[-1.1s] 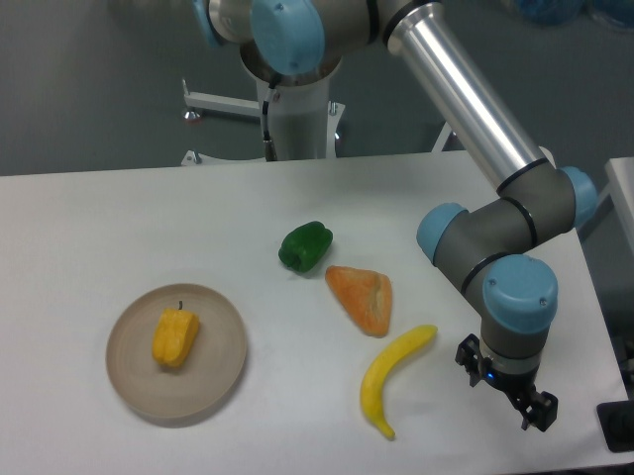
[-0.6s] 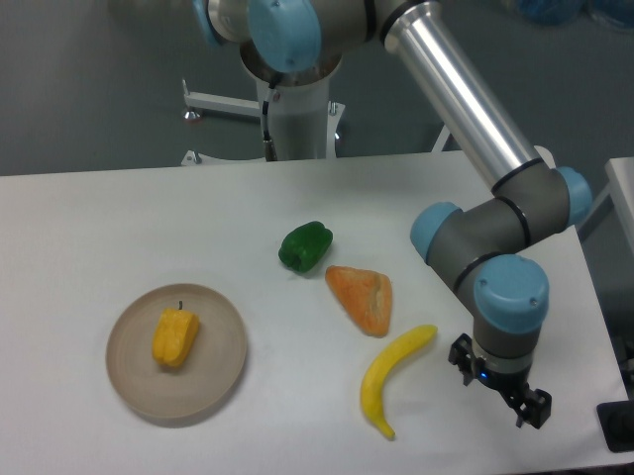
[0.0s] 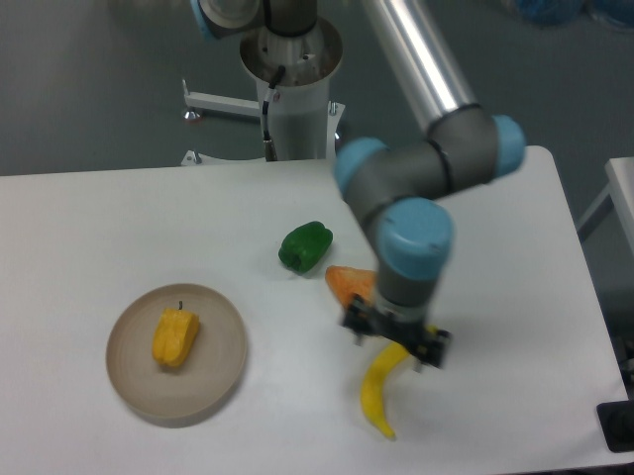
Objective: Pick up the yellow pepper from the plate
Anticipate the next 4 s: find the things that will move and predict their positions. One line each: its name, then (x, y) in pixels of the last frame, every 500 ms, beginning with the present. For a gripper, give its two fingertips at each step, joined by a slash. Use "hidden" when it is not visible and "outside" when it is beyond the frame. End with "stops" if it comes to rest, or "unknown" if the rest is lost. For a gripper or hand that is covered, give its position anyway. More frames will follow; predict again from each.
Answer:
yellow pepper: (175, 337) (175, 337) (175, 337) (175, 337) (175, 337) (180, 337) (186, 337) (252, 333) (337, 325)
gripper: (424, 368)/(369, 343) (281, 323)/(227, 306) (220, 319)/(166, 304) (206, 324)/(154, 309) (199, 332)/(149, 315) (185, 331)/(162, 324) (192, 332)/(170, 324) (263, 329)/(241, 320) (354, 320)/(331, 309)

